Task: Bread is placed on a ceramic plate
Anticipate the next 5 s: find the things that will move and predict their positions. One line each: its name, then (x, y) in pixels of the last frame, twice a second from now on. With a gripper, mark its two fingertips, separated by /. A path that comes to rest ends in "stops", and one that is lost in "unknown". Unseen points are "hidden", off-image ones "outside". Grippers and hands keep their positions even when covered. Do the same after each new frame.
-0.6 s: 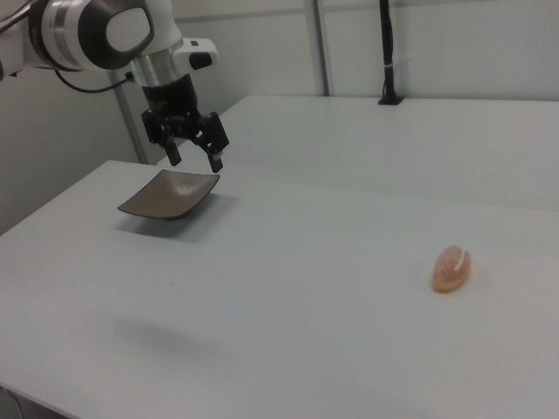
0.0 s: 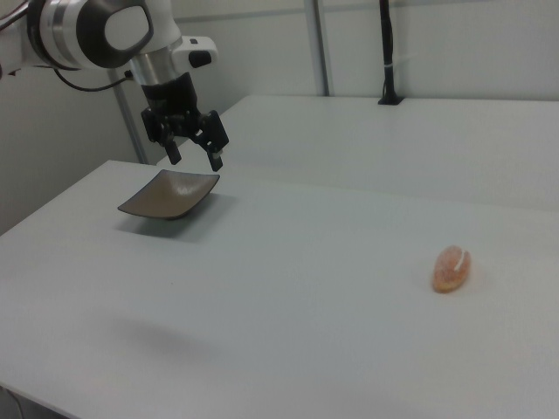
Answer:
oval bread roll: (452, 269) (452, 269) (452, 269) (452, 269) (452, 269) (452, 269) (452, 269) (452, 269) (452, 269) (436, 236) (420, 200)
gripper: (218, 169)/(180, 163) (218, 169)/(180, 163) (240, 171)/(195, 172) (304, 182)/(258, 183) (387, 194)/(342, 193) (436, 214)/(393, 211) (461, 243)/(419, 239) (472, 259)/(430, 254) (473, 271)/(434, 265) (466, 273)/(444, 270) (462, 235)/(441, 233)

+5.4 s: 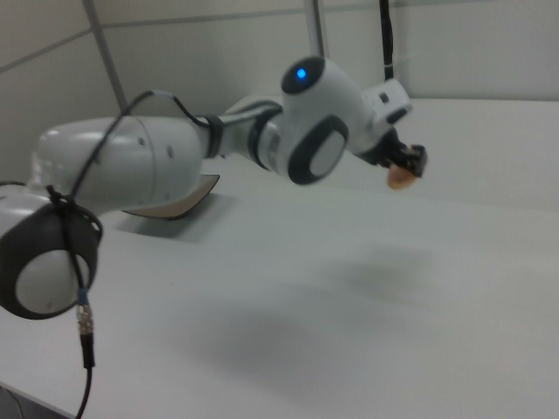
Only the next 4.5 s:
oval bread roll: (406, 171) (324, 155) (242, 140) (197, 153) (181, 170) (173, 188) (170, 198) stops
gripper: (421, 174)/(401, 172) (320, 150)/(302, 145) (251, 146)/(235, 140) (199, 159)/(186, 155) (180, 171)/(166, 168) (177, 196)/(164, 195) (181, 201)/(162, 200) (181, 177)/(155, 174) (187, 139)/(164, 135) (163, 142)/(149, 126)

